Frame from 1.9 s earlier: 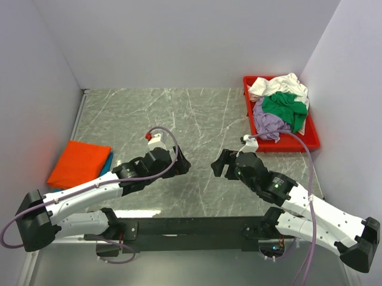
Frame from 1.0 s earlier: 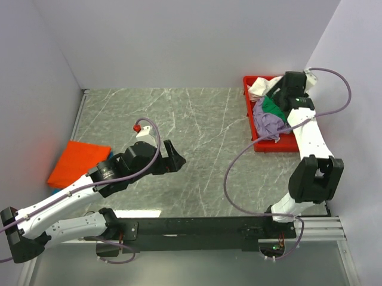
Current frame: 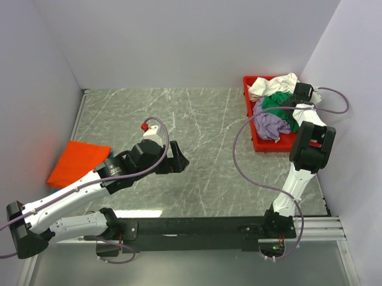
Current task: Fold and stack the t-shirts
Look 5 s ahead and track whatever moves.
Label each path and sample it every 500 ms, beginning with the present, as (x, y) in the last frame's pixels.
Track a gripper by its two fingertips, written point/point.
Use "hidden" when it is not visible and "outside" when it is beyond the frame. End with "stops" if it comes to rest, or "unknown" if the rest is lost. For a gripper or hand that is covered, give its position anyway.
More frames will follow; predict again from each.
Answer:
green t-shirt: (286, 109) (286, 106) (282, 101) (264, 86) (231, 91) (180, 105) (188, 131) (188, 131) (188, 131) (189, 127) (207, 148)
robot's left gripper: (168, 163)/(186, 161) (167, 161)/(186, 160) (170, 158)/(189, 157) (169, 155)/(188, 153) (155, 147)/(172, 140) (136, 143)/(152, 132) (142, 168)/(156, 155) (144, 162)/(158, 149) (142, 160)/(156, 146) (146, 158)/(159, 147) (154, 152)/(162, 146)
robot's right gripper: (283, 106)/(288, 114) (291, 101)/(291, 101) (291, 78)/(291, 78) (296, 27)/(296, 27) (236, 20)/(236, 20) (210, 80)/(217, 82) (212, 169)/(222, 172) (192, 172)/(202, 174) (190, 170)/(193, 170) (218, 145)/(218, 145) (247, 144)/(247, 144)

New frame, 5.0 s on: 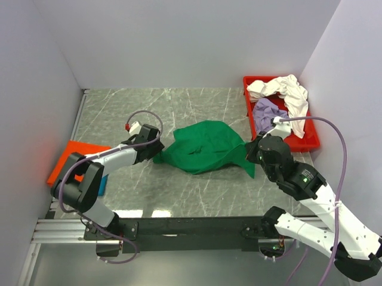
green t-shirt: (207, 148) (207, 147) (199, 143) (193, 141) (201, 147) (203, 147) (203, 145) (203, 144) (203, 144) (202, 145) (195, 150)
robot's left gripper: (154, 152)/(162, 146) (158, 151)/(158, 151) (136, 106)/(136, 106) (143, 111)/(149, 105) (168, 153)/(178, 150) (184, 173)/(192, 174) (194, 173)/(203, 174) (197, 175)/(205, 176) (195, 177)/(204, 178) (199, 176)/(199, 176) (156, 165)/(156, 165)
robot's right gripper: (247, 144)/(247, 144) (248, 142)/(248, 142) (263, 114)/(263, 114) (251, 139)/(251, 139) (252, 142)/(252, 142) (257, 118)/(257, 118) (256, 117)/(256, 117) (255, 117)/(255, 117) (255, 117)/(255, 117) (255, 117)/(255, 117) (247, 142)/(247, 142)

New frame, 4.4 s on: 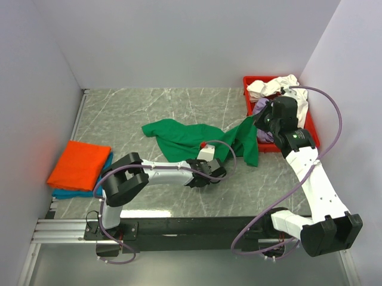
green t-shirt: (203, 144) (197, 149) (191, 154) (185, 158) (185, 158) (185, 158) (185, 158) (184, 157) (183, 149) (195, 146) (189, 132)
robot's left gripper: (199, 176)/(201, 177) (168, 171)/(168, 171) (124, 156)/(124, 156) (123, 149)/(123, 149) (123, 148)/(123, 148) (124, 148)/(124, 148) (124, 148)/(124, 148) (124, 148)/(124, 148) (116, 138)/(116, 138) (95, 104)/(95, 104) (120, 80)/(120, 80)
robot's right gripper: (255, 117)/(255, 117) (249, 134)/(249, 134) (234, 175)/(239, 177) (231, 184)/(236, 186) (218, 187)/(226, 191) (215, 183)/(220, 185) (215, 185)/(220, 187) (214, 185)/(217, 186) (237, 152)/(237, 152) (274, 125)/(274, 125) (247, 91)/(247, 91)

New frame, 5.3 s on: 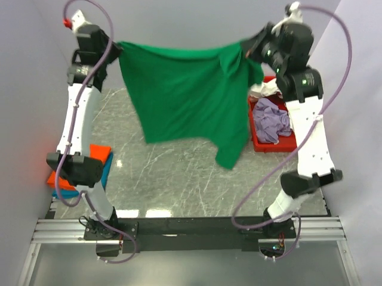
green t-shirt: (192, 95) (182, 81) (185, 116) (187, 141) (187, 142) (187, 142) (187, 142) (187, 142) (187, 141) (187, 143) (188, 147)
robot's left gripper: (115, 46)/(115, 46) (106, 80)/(106, 80) (124, 164)/(124, 164) (117, 170)/(122, 160) (112, 173)/(118, 159) (112, 177)/(117, 164) (111, 180)/(117, 167) (117, 180)/(120, 171) (119, 175)/(119, 175) (110, 168)/(110, 168) (114, 160)/(114, 160)
robot's right gripper: (243, 41)/(243, 41) (240, 90)/(240, 90) (229, 164)/(235, 167) (226, 178)/(232, 181) (225, 191)/(230, 195) (225, 186)/(229, 190) (229, 184)/(229, 184) (235, 189)/(235, 189) (239, 188)/(239, 188) (246, 186)/(246, 186) (238, 182)/(238, 182)

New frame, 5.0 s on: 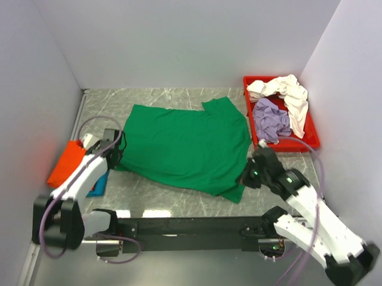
green t-shirt: (189, 148) (188, 144) (188, 140) (188, 138) stops
robot's left gripper: (115, 158)/(115, 158) (121, 144)/(121, 144) (124, 137)/(124, 137) (124, 136)/(124, 136) (125, 137)/(125, 137) (123, 138)/(124, 136) (117, 146)/(123, 133) (116, 163)/(122, 150) (116, 163)/(121, 152) (116, 160)/(121, 150) (118, 156)/(119, 155)
robot's right gripper: (236, 180)/(236, 180) (229, 158)/(229, 158) (234, 139)/(234, 139) (236, 133)/(236, 133) (234, 124)/(234, 124) (233, 126)/(233, 126) (229, 122)/(237, 125) (236, 158)/(243, 162) (243, 163)/(250, 167) (242, 169)/(250, 173) (245, 170)/(246, 171)

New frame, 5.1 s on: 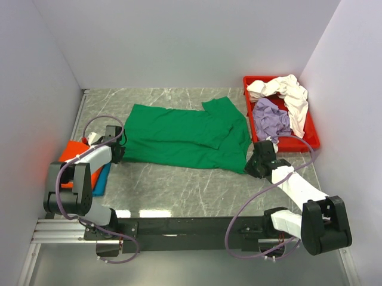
green t-shirt: (187, 136) (189, 138) (190, 145) (189, 151) stops
robot's left gripper: (118, 156)/(119, 156) (114, 154)/(114, 154) (114, 163)/(114, 163) (110, 171)/(116, 157) (127, 160)/(137, 147) (135, 161)/(145, 150) (135, 159)/(145, 148) (135, 160)/(145, 148) (136, 143)/(148, 130) (134, 113)/(144, 104) (136, 113)/(143, 108)
robot's right gripper: (246, 171)/(246, 171) (254, 166)/(254, 166) (254, 177)/(254, 177) (249, 172)/(259, 182) (224, 161)/(232, 166) (215, 161)/(222, 165) (217, 164)/(217, 164) (210, 148)/(210, 148) (199, 139)/(209, 142) (211, 147)/(220, 151) (216, 160)/(225, 163)

